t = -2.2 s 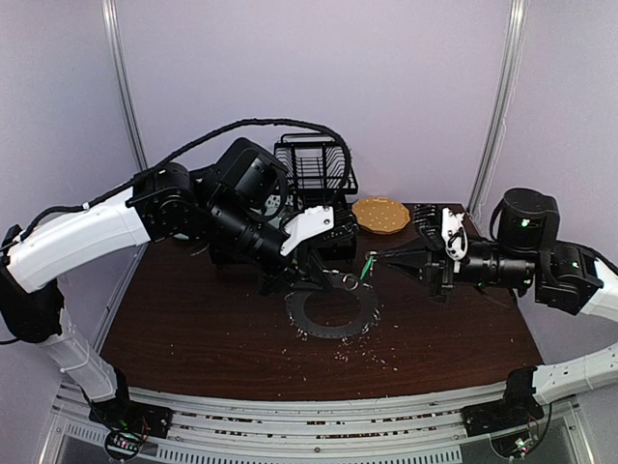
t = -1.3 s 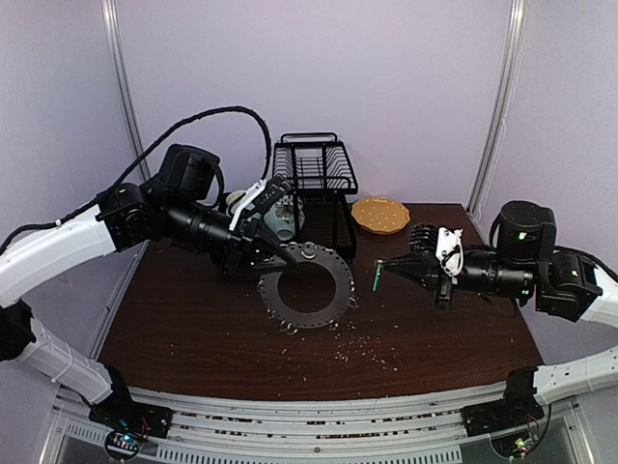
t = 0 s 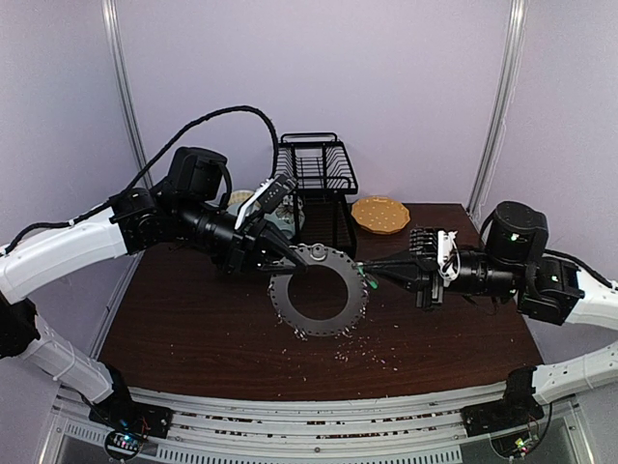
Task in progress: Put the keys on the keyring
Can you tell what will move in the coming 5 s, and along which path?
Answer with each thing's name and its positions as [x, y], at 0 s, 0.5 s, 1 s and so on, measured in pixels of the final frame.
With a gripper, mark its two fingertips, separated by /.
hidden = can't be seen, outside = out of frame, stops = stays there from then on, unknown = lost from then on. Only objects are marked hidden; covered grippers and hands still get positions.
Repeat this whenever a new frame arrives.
perforated metal disc with keyrings: [318, 291] [318, 291] [318, 291] [320, 293] [320, 294] [320, 294] [319, 294] [319, 293] [319, 294] [320, 290] [311, 273]
key with green tag: [367, 276] [364, 261] [368, 250] [390, 256] [371, 256] [367, 259] [364, 263] [364, 269] [367, 278] [364, 272] [362, 252]
robot's left gripper: [305, 265]/[305, 267] [305, 265]/[305, 267] [305, 265]/[305, 267] [306, 267]/[305, 269] [306, 268]/[305, 270] [306, 268]/[305, 271] [306, 269]/[305, 271] [306, 268]/[305, 270] [306, 268]/[305, 270] [306, 267]/[306, 269] [299, 251]/[299, 254]
robot's right gripper: [366, 265]/[366, 265] [367, 258]/[367, 258] [375, 233]/[375, 233] [406, 246]/[406, 246] [372, 257]/[372, 257] [366, 258]/[366, 258] [376, 251]/[376, 251] [371, 263]/[371, 263] [370, 270]/[370, 270] [369, 266]/[369, 266] [372, 246]/[372, 246]

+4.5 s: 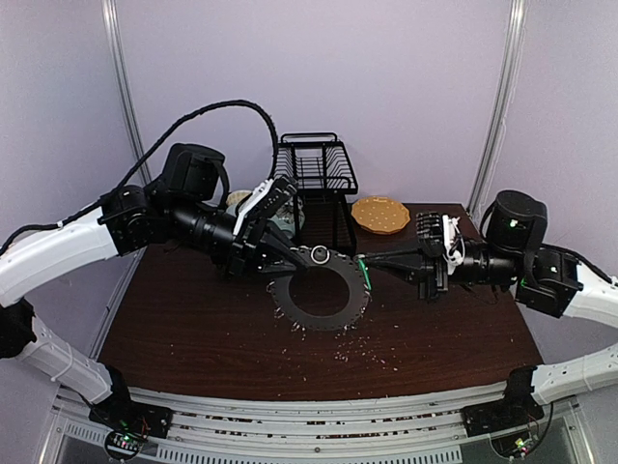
perforated metal disc with keyrings: [320, 290] [310, 271] [307, 273] stops
key with green tag: [364, 271] [362, 251] [357, 257] [355, 258] [354, 264] [355, 265] [353, 271] [352, 272] [353, 269] stops
robot's left gripper: [307, 266]/[307, 268] [298, 250]/[298, 253] [294, 253]/[294, 256] stops
robot's right gripper: [367, 257]/[367, 257] [372, 247]/[372, 247] [370, 244]/[370, 244] [361, 248]/[361, 248] [356, 256]/[356, 256] stops

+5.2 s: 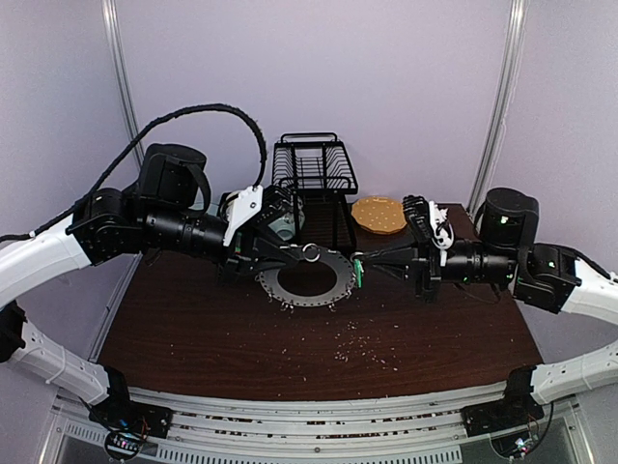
perforated metal disc with keyrings: [307, 277] [316, 293] [323, 291] [324, 290] [320, 283] [309, 264] stops
key with green tag: [358, 270] [365, 274] [370, 274] [373, 268] [373, 245] [378, 240] [363, 249] [358, 259] stops
robot's left gripper: [296, 257]/[296, 260] [305, 270]/[304, 273] [312, 268]/[312, 271] [313, 266]/[313, 269] [308, 264]/[307, 267] [293, 242]/[293, 245] stops
robot's right gripper: [364, 258]/[364, 258] [373, 265]/[373, 265] [377, 270]/[377, 270] [377, 267]/[377, 267] [381, 258]/[381, 258] [385, 223]/[385, 223] [368, 237]/[368, 237] [362, 247]/[362, 247] stops

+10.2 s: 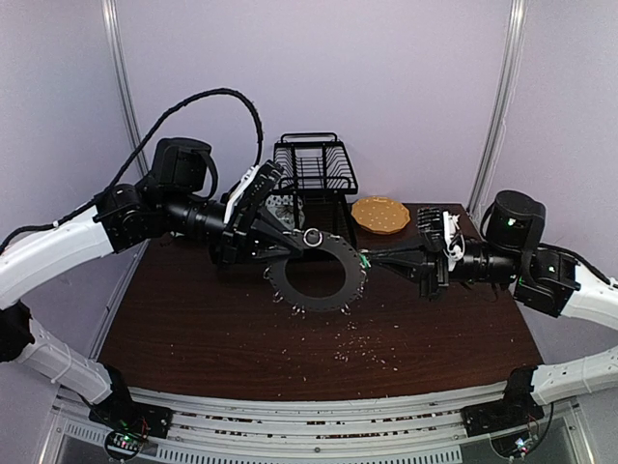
perforated metal disc with keyrings: [316, 272] [313, 275] [308, 275] [304, 280] [302, 283] [288, 292] [276, 308] [281, 321] [288, 353] [304, 358] [283, 341]
key with green tag: [364, 259] [360, 262] [352, 260] hidden hidden hidden hidden hidden [327, 365] [341, 374] [317, 351]
robot's left gripper: [300, 247]/[300, 249] [300, 254]/[299, 256] [296, 253]/[295, 255] [292, 259]/[292, 261] [293, 262]/[292, 264] [274, 257]/[274, 258] [262, 285]/[262, 285] [282, 273]/[281, 273] [285, 329]/[283, 329] [302, 338]/[301, 338] [280, 323]/[279, 323]
robot's right gripper: [371, 254]/[371, 254] [368, 259]/[368, 259] [355, 260]/[355, 260] [347, 269]/[347, 269] [348, 281]/[348, 267] [379, 282]/[393, 235] [379, 264]/[400, 226] [345, 253]/[360, 225] [363, 248]/[387, 222] [386, 258]/[414, 233] [381, 264]/[410, 238]

